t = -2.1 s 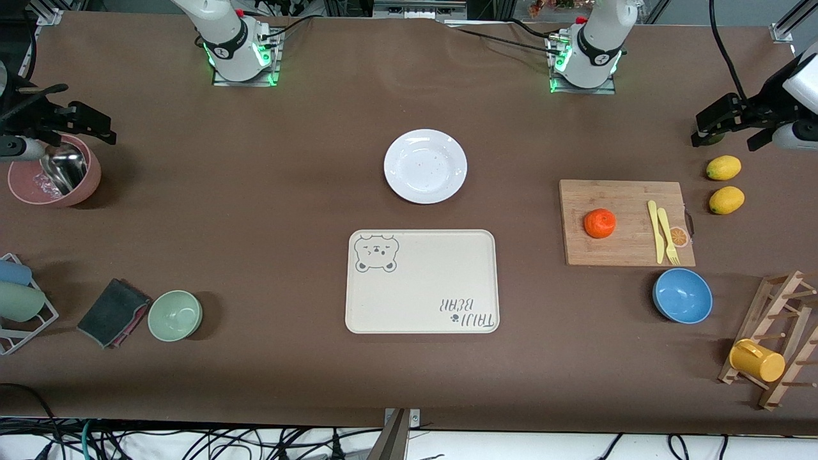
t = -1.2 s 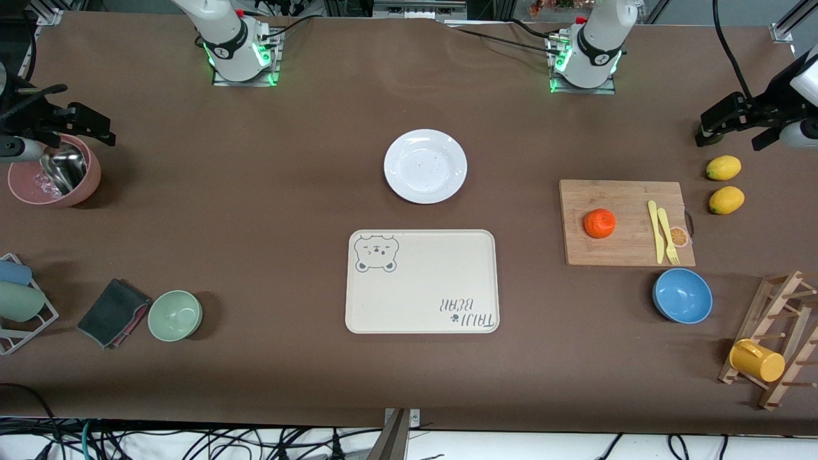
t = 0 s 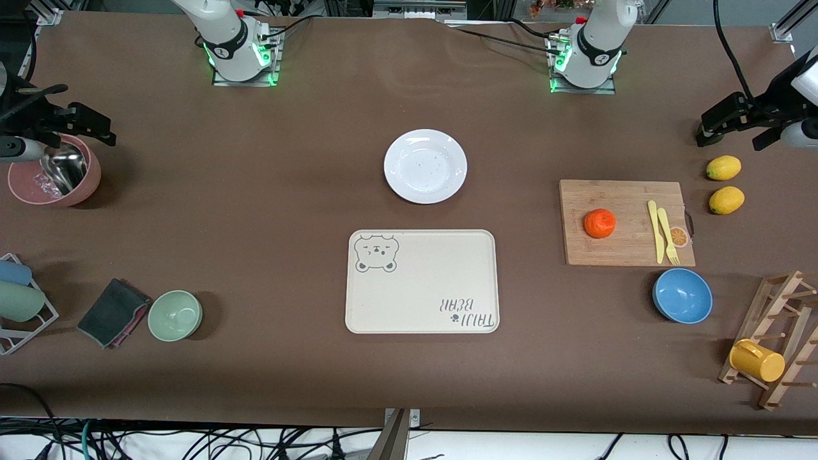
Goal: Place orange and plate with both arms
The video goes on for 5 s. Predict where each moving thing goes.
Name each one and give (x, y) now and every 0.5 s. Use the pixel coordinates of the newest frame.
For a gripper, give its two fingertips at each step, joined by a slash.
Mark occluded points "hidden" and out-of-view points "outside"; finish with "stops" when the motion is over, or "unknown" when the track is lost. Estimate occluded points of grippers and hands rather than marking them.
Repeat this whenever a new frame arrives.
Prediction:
robot's left gripper: (700, 141)/(752, 145) (700, 141)/(752, 145) (700, 141)/(752, 145) (699, 141)/(752, 145) (700, 141)/(752, 145) (707, 142)/(760, 145) (707, 143)/(759, 145) (702, 141)/(754, 144) (702, 149)/(753, 152) (693, 178)/(739, 178) (659, 186)/(700, 186)

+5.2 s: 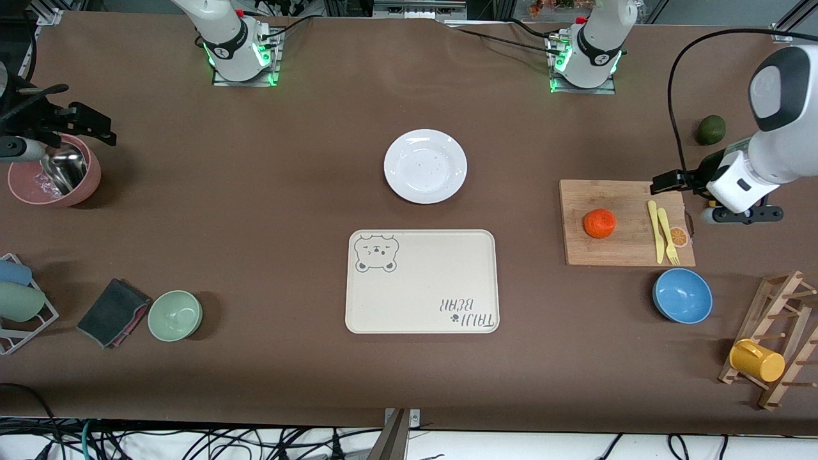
orange: (599, 224) (599, 224) (599, 224) (599, 224) (599, 225) (575, 227) (503, 213) (442, 173) (424, 149) stops
robot's left gripper: (652, 191)/(691, 190) (620, 201)/(656, 201) (595, 211)/(628, 211) (587, 219)/(620, 220) (587, 222)/(610, 223) (569, 226)/(594, 228) (491, 211)/(517, 214) (422, 165)/(447, 165) (410, 144)/(433, 144) (412, 148)/(434, 147) (412, 156)/(439, 154)

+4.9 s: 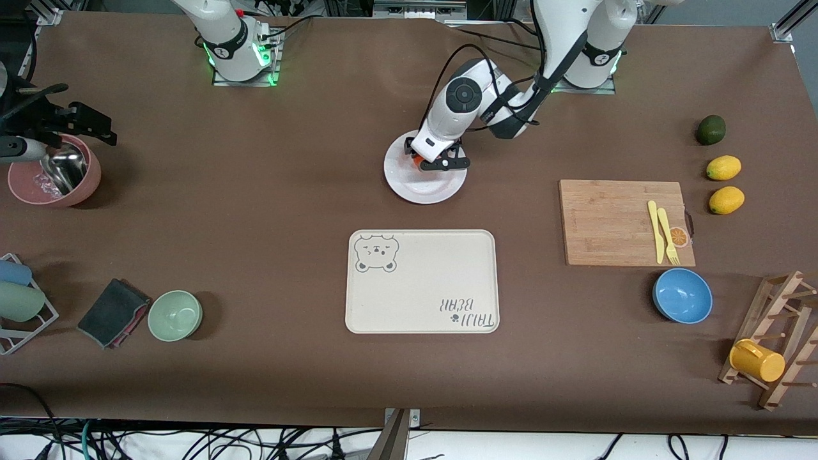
orange: (424, 155) (424, 155) (424, 155) (424, 155) (424, 155) (424, 155) (424, 155) (424, 155) (424, 155) (423, 158) (427, 195)
white plate: (426, 166) (426, 166) (426, 166) (426, 166) (426, 166) (426, 166) (426, 166) (426, 166) (426, 166) (425, 170) (424, 207)
robot's left gripper: (412, 154)/(438, 153) (424, 175)/(456, 171) (510, 208)/(543, 197) (591, 179)/(633, 166) (693, 154)/(741, 141) (702, 144)/(749, 134) (703, 129)/(754, 127) (695, 126)/(746, 125) (681, 124)/(732, 126) (679, 127)/(731, 130) (676, 143)/(726, 145)
robot's right gripper: (69, 147)/(118, 144) (69, 147)/(118, 144) (71, 146)/(119, 143) (166, 165)/(201, 157) (264, 200)/(285, 195) (331, 210)/(341, 196) (379, 200)/(394, 185) (388, 189)/(404, 173) (397, 181)/(403, 175) (399, 178)/(400, 178) (394, 208)/(395, 207)

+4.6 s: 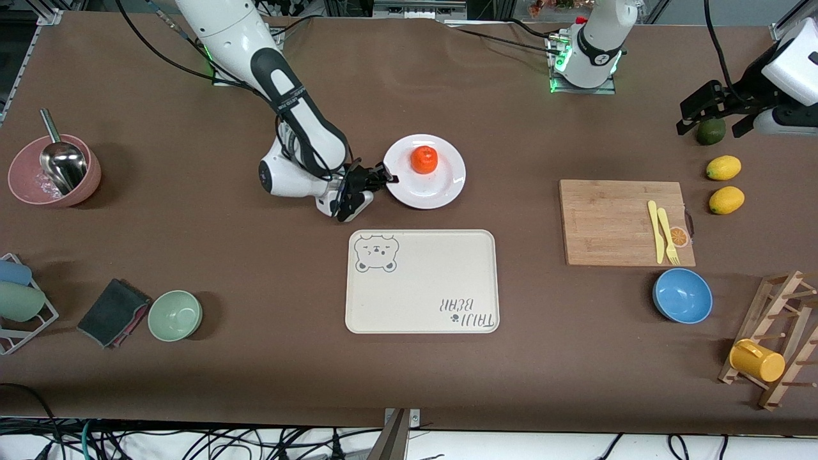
orange: (423, 160) (428, 207) (437, 252) (438, 266) stops
white plate: (424, 171) (424, 220) (432, 265) (435, 279) stops
robot's right gripper: (397, 182)/(399, 181) (394, 223)/(395, 223) (403, 267)/(404, 266) (403, 279)/(407, 278) (369, 285)/(393, 267) (279, 265)/(309, 242) (161, 229)/(202, 209) (131, 186)/(177, 178) (66, 154)/(114, 152) stops

